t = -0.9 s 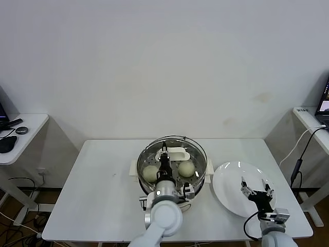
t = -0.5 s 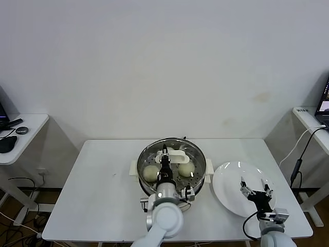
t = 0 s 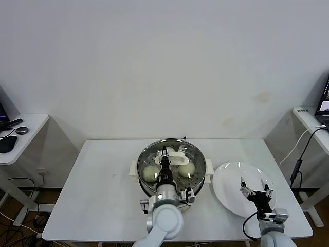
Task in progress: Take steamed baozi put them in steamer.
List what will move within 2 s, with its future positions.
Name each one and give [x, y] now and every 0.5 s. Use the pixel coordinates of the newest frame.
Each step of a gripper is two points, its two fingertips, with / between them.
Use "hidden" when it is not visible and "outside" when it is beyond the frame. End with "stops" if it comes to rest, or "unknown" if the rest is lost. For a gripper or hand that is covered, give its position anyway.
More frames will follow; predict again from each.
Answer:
robot's left gripper: [165, 147]/[165, 148] [168, 148]/[169, 154] [157, 148]/[165, 163] [121, 154]/[139, 168] [94, 177]/[117, 183]
robot's right gripper: [264, 179]/[245, 176] [264, 179]/[245, 175] [262, 179]/[243, 176] [252, 182]/[233, 182] [249, 189]/[228, 190]

